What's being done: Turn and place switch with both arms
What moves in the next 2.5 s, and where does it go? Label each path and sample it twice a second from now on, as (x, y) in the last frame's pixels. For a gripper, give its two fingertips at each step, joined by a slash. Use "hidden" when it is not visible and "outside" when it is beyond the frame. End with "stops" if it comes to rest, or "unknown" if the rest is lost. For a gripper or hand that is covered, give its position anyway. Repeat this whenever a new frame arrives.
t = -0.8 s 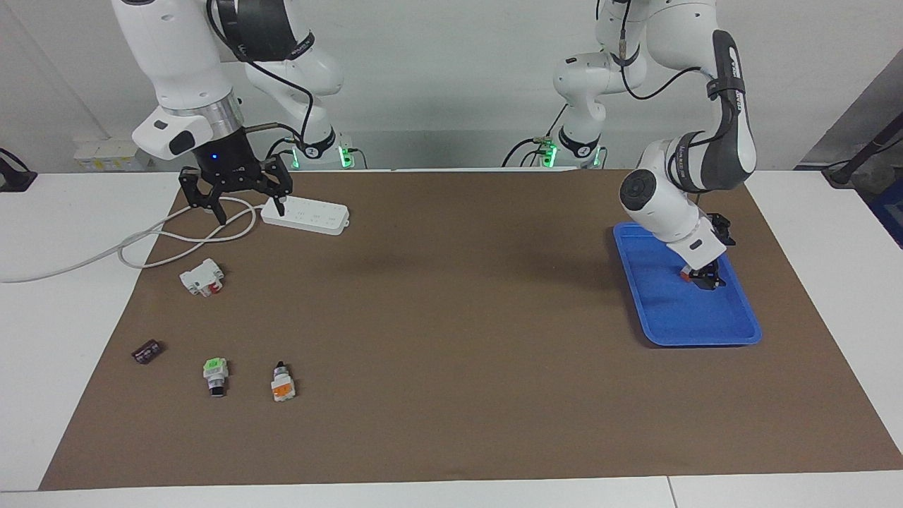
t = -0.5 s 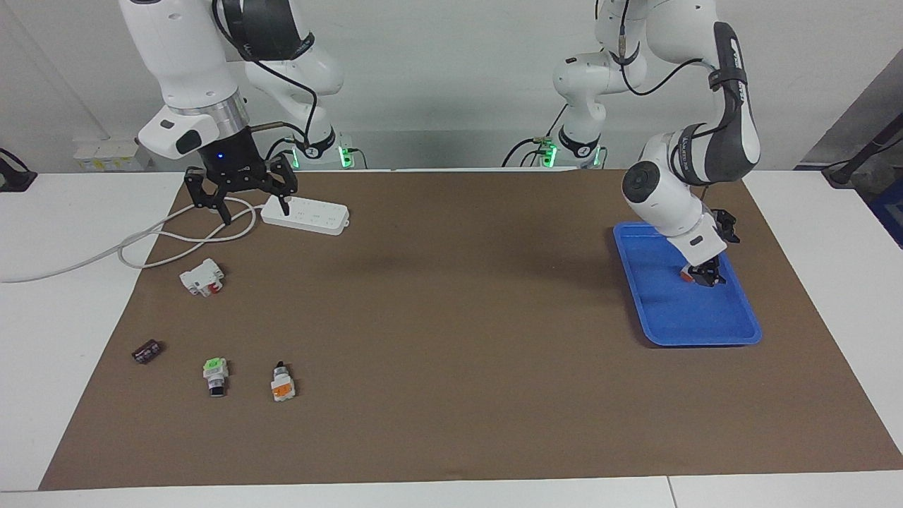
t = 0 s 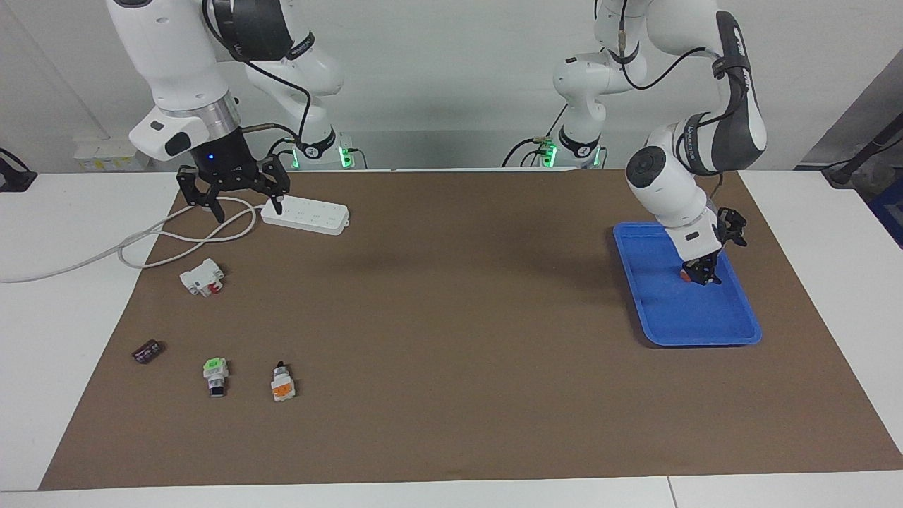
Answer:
robot's left gripper: (718, 281)/(742, 246) (715, 287)/(745, 256) (711, 285)/(746, 258) (699, 263)/(738, 244) (696, 216)/(738, 204) (694, 197)/(741, 192)

